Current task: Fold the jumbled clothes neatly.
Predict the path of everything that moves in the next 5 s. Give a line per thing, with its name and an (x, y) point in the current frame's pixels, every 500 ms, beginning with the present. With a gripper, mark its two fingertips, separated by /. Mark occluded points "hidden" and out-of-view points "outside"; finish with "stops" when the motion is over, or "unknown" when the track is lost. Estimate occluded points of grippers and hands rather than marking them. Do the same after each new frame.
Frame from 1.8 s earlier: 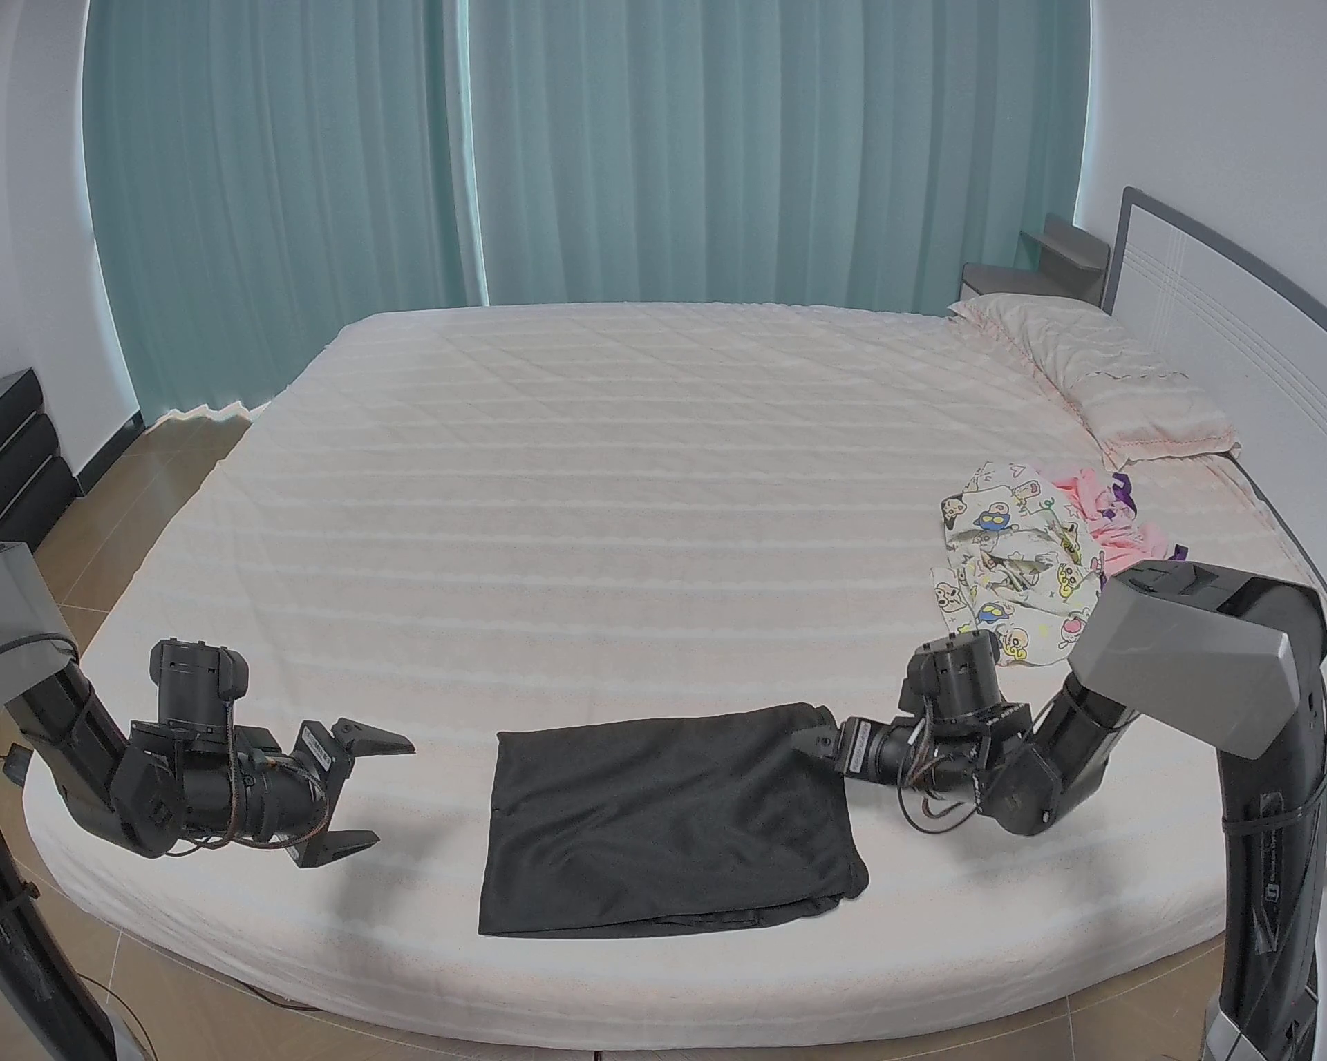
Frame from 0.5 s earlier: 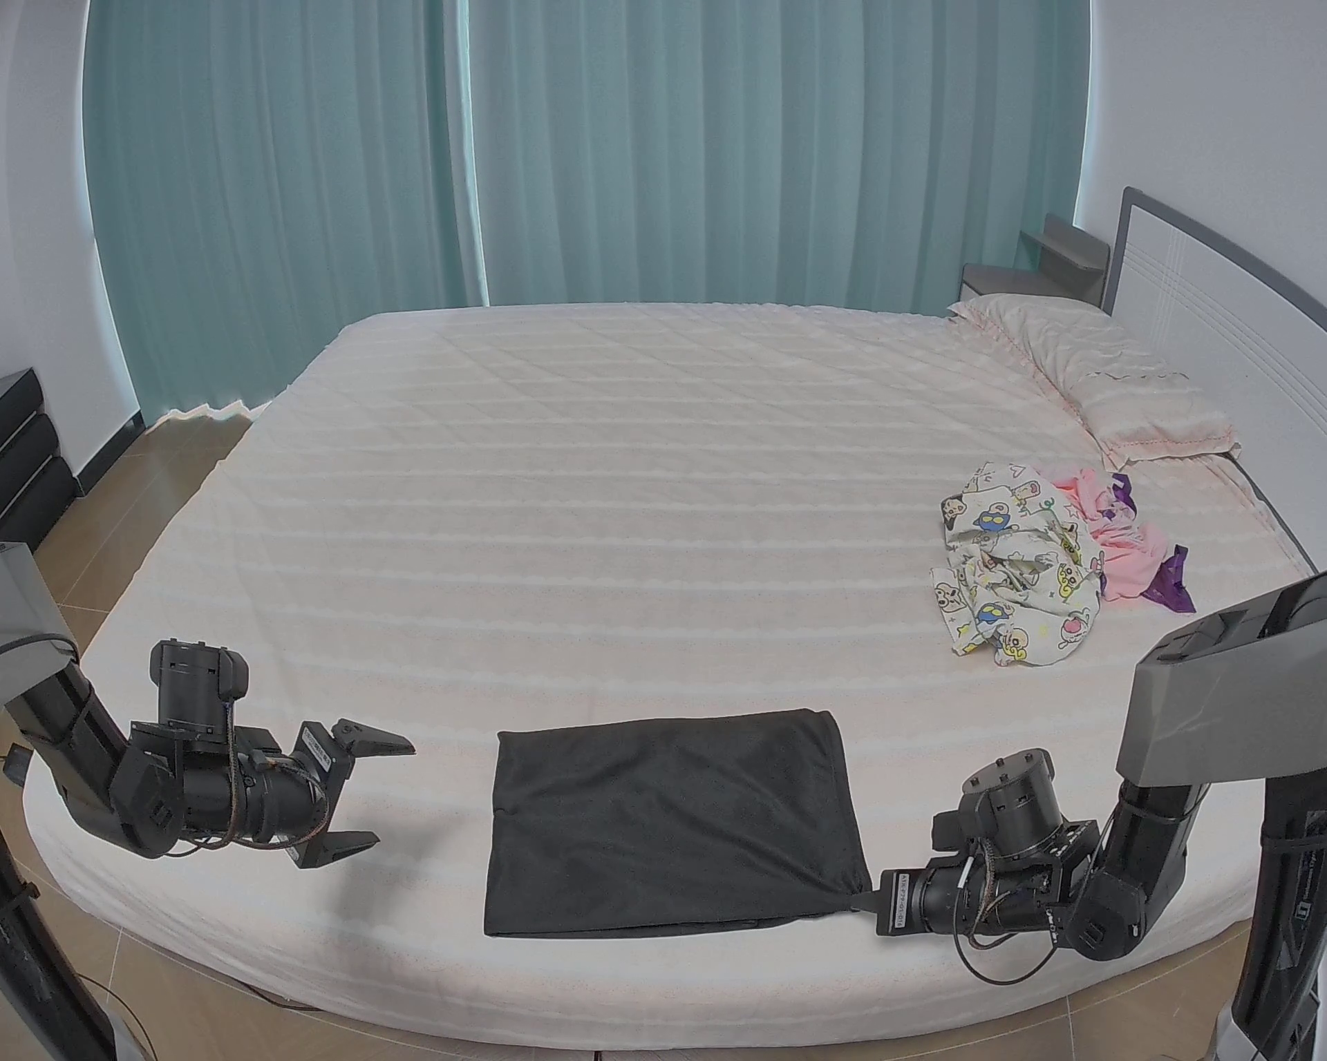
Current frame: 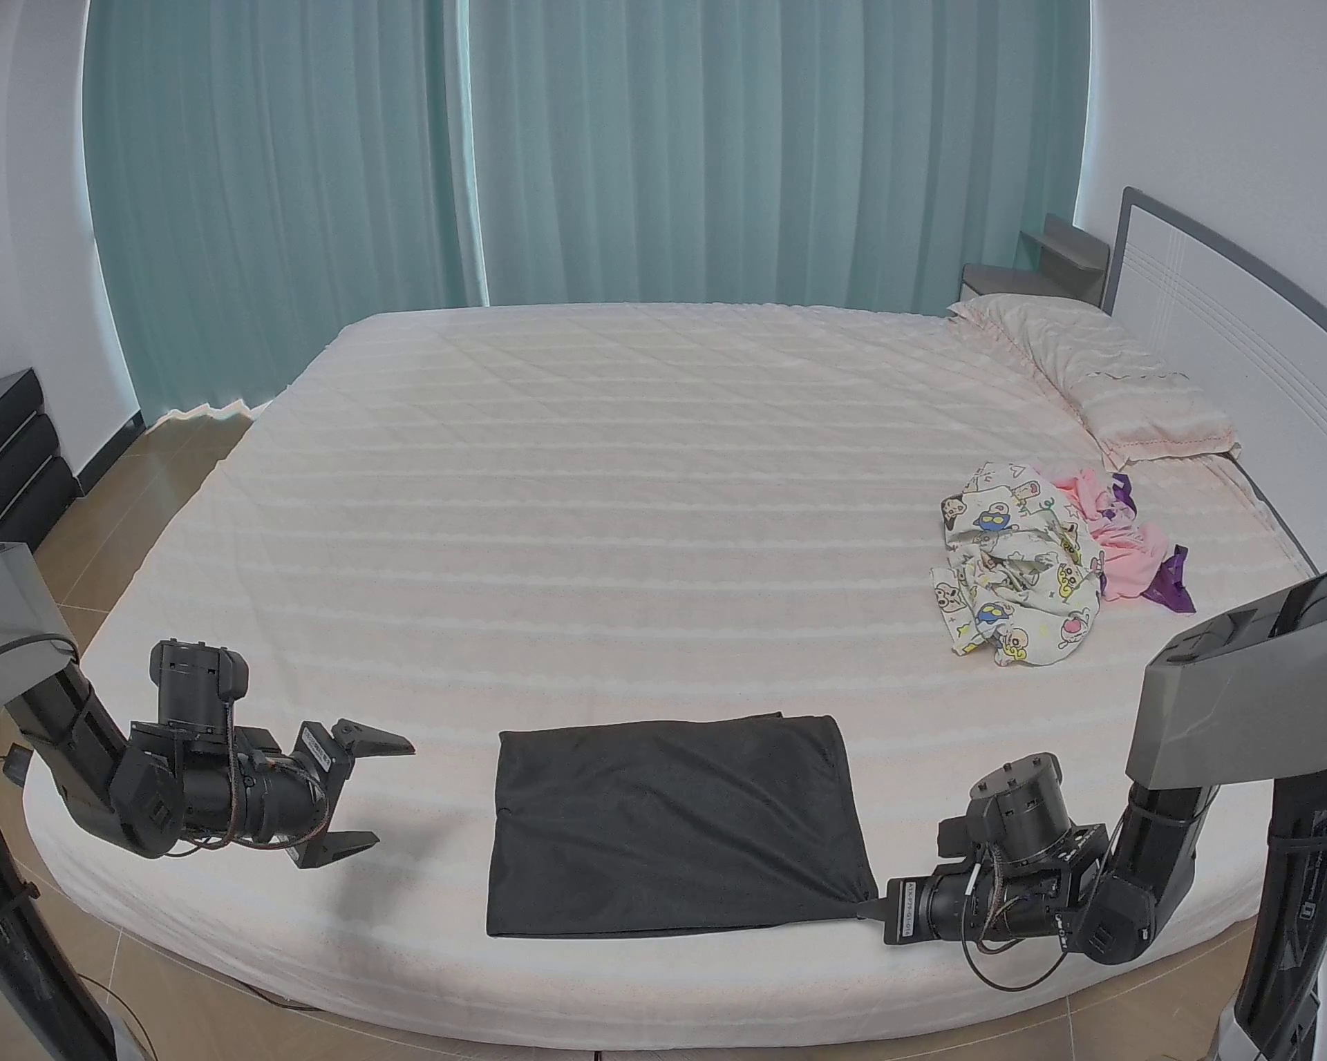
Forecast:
robot's left gripper: (375, 836)/(410, 749) (379, 841)/(417, 756) (444, 833)/(518, 788) (473, 854)/(553, 829) (493, 849)/(573, 825) (510, 838)/(588, 808) (496, 820)/(575, 788) (504, 818)/(582, 788) (509, 819)/(587, 789) (512, 817)/(589, 787) (520, 823)/(596, 791)
robot's right gripper: (861, 904)/(866, 904) (821, 863)/(900, 863) (827, 810)/(897, 837) (819, 790)/(889, 817) (783, 802)/(858, 817) (766, 797)/(842, 811) (783, 793)/(861, 805) (771, 794)/(849, 807) (761, 788)/(836, 801) (771, 793)/(848, 802) (745, 804)/(823, 810)

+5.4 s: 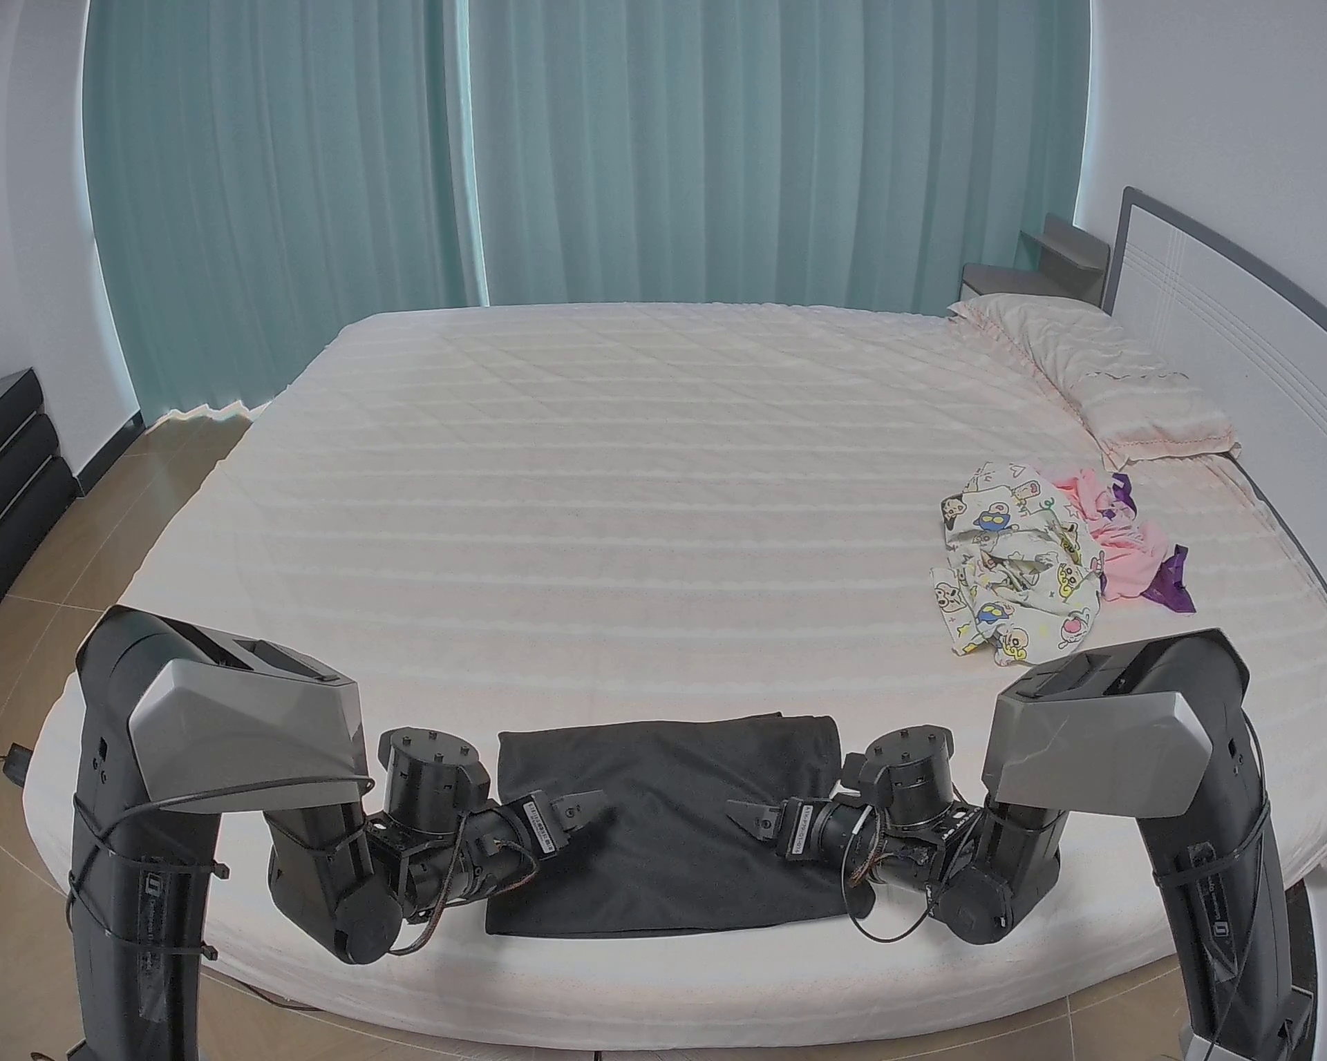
black shorts: (678, 827) (678, 827) (678, 827) (671, 828) (660, 832) (629, 832) (615, 826) (678, 804) (704, 804) (641, 837) (630, 845)
robot's left gripper: (525, 828)/(600, 797) (557, 818)/(563, 816) (556, 811)/(563, 808) (557, 809)/(564, 806) (570, 799)/(577, 795) (573, 790)/(580, 787) (609, 767)/(616, 763) (726, 617)/(736, 611) (637, 704)/(645, 699) (475, 780)/(481, 778) (438, 864)/(469, 855)
robot's right gripper: (733, 802)/(810, 807) (771, 804)/(778, 805) (777, 800)/(784, 800) (785, 795)/(792, 795) (790, 786)/(797, 787) (779, 784)/(814, 786) (813, 742)/(880, 760) (853, 722)/(913, 751) (868, 712)/(926, 744) (865, 716)/(924, 747) (850, 730)/(911, 757)

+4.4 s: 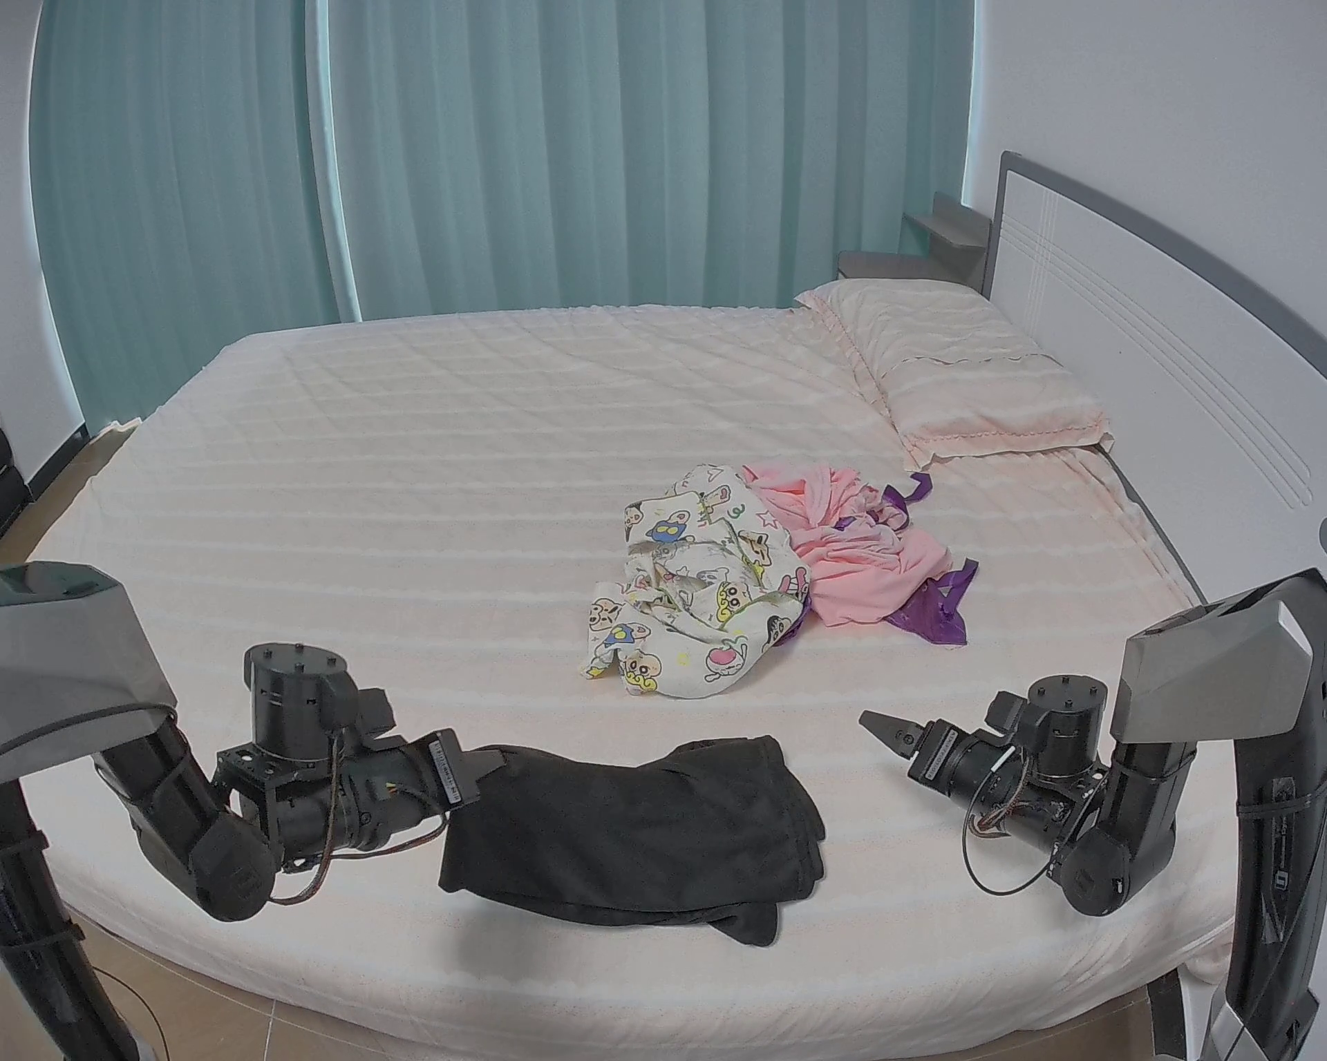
black shorts: (643, 835) (632, 843) (624, 850) (624, 850) (624, 850) (624, 850) (627, 850) (627, 848) (622, 844) stops
robot's left gripper: (494, 760)/(500, 757) (449, 856)/(460, 852) (420, 841)/(485, 797) (451, 809)/(511, 766) (467, 761)/(471, 758) (435, 826)/(489, 783) (457, 835)/(515, 793) (478, 797)/(483, 794) (470, 790)/(475, 787) (456, 777)/(463, 772) (423, 798)/(484, 756)
robot's right gripper: (867, 714)/(925, 745) (857, 726)/(917, 755) (834, 734)/(897, 758) (829, 732)/(892, 756) (794, 756)/(865, 770) (759, 746)/(833, 759) (738, 733)/(813, 747) (719, 732)/(796, 746) (727, 742)/(743, 745) (733, 732)/(746, 735) (732, 726)/(811, 744)

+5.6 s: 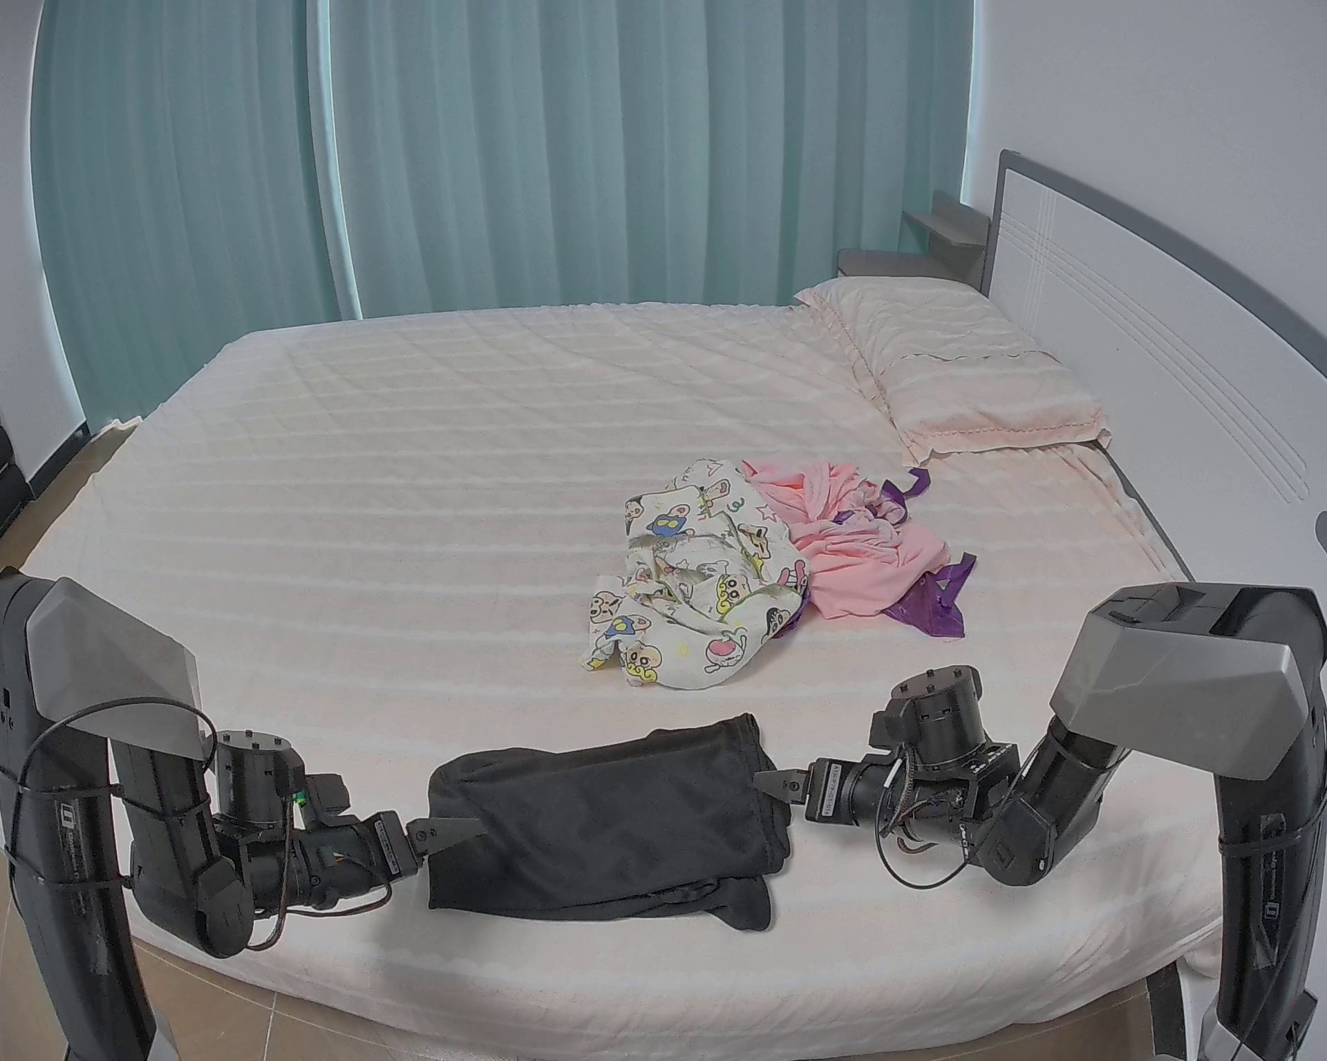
robot's left gripper: (420, 853)/(479, 825) (412, 861)/(482, 848) (431, 863)/(500, 846) (423, 871)/(494, 851) (434, 869)/(506, 848) (459, 869)/(514, 856) (471, 883)/(476, 882) (452, 886)/(457, 885) (451, 883)/(455, 882) (442, 885)/(465, 880) (382, 860)/(451, 835)
robot's right gripper: (761, 775)/(841, 786) (725, 794)/(808, 798) (714, 823)/(798, 821) (757, 852)/(762, 851) (737, 846)/(777, 842) (715, 838)/(802, 831) (721, 836)/(808, 829) (733, 827)/(819, 822) (779, 834)/(784, 833) (765, 843)/(807, 840) (809, 809)/(893, 813)

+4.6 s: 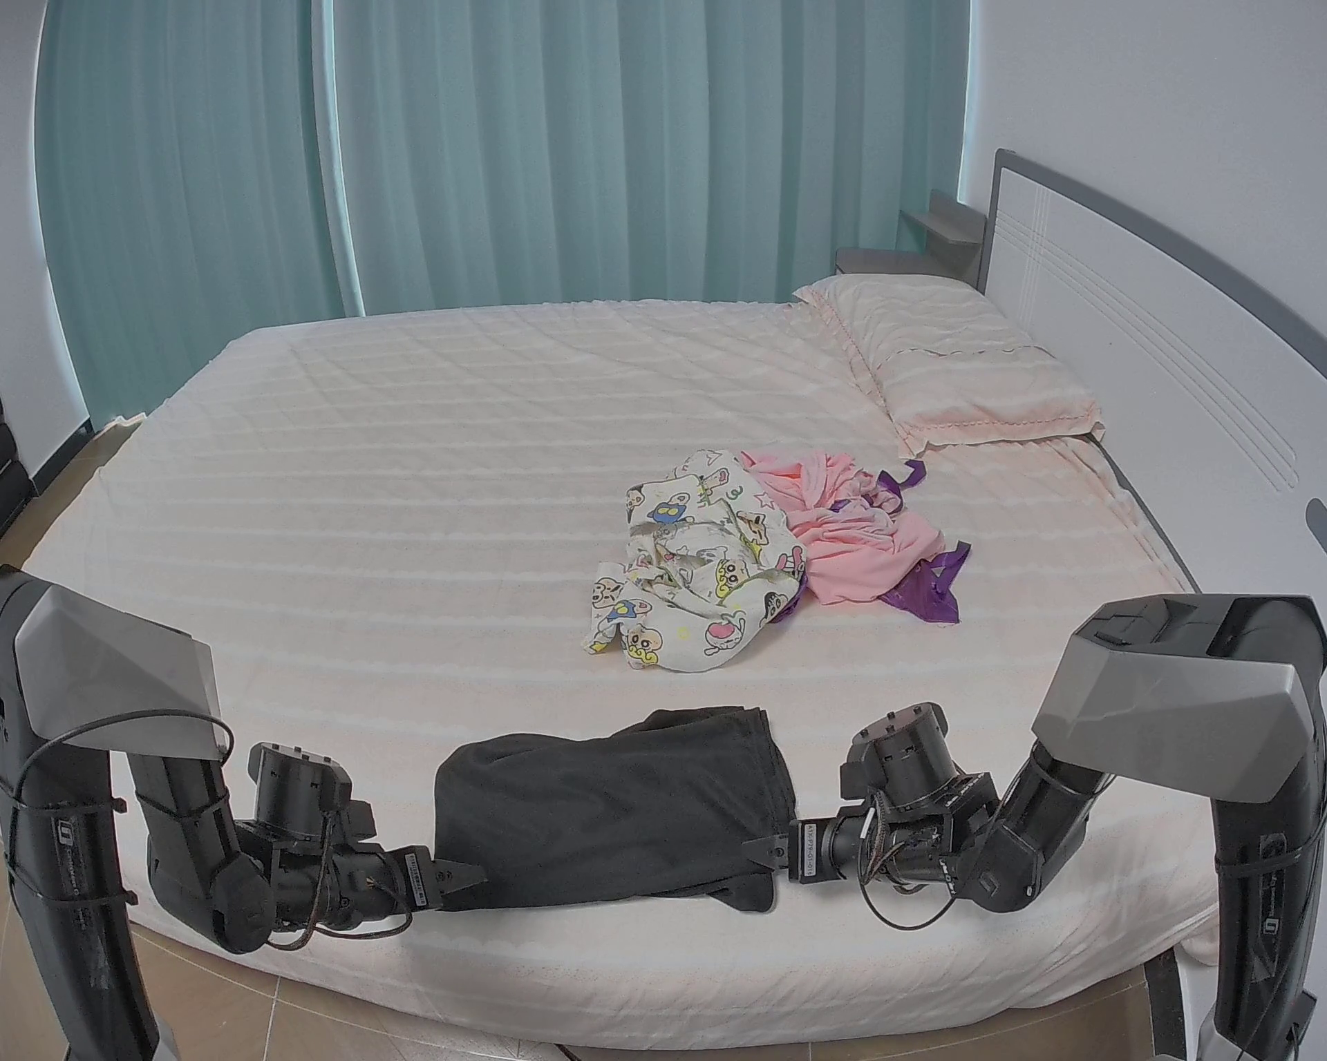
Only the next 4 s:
robot's left gripper: (426, 886)/(479, 874) (373, 844)/(440, 817) (310, 746)/(370, 703) (242, 780)/(290, 749) (180, 880)/(238, 896) (133, 908)/(203, 953) (75, 885)/(165, 943) (61, 884)/(150, 928) (61, 884)/(152, 930)
robot's right gripper: (750, 843)/(823, 838) (836, 791)/(918, 800) (1006, 681)/(1080, 709) (1193, 736)/(1249, 747) (1244, 855)/(1308, 831) (1261, 878)/outside (1244, 897)/(1316, 846) stops

